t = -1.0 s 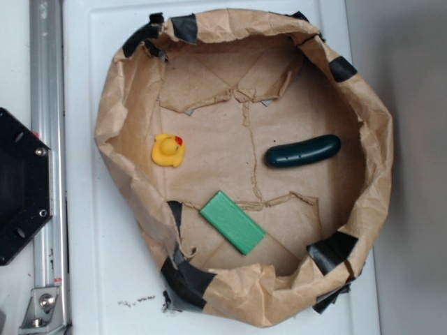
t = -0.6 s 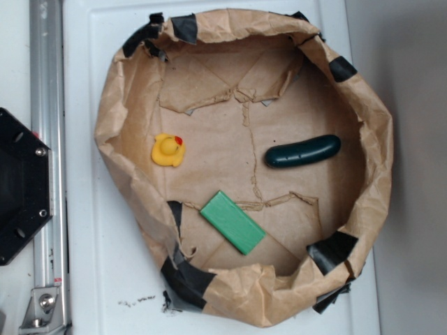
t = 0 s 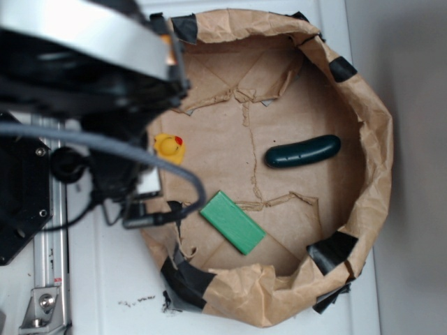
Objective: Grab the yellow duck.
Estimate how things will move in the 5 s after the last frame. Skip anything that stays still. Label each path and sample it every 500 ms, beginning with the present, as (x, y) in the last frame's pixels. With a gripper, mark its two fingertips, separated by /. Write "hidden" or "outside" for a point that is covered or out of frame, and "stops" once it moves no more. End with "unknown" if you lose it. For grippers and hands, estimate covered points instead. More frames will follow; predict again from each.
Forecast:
black robot gripper: (145, 187)/(145, 98) (188, 163)/(190, 93) (186, 169)/(188, 103) (183, 175)/(186, 113) (172, 173)/(175, 114) (166, 170)/(170, 112) (168, 169)/(172, 116) (169, 178)/(174, 129) (168, 180)/(173, 130) (168, 179)/(174, 125) (170, 172)/(177, 121)

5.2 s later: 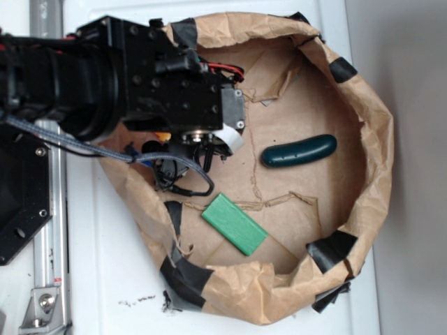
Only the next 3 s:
black robot gripper: (172, 169)/(179, 120) (171, 167)/(181, 118) (167, 162)/(183, 113) (161, 156)/(181, 105) (163, 151)/(178, 114) (169, 149)/(179, 127) (183, 156)/(193, 134)

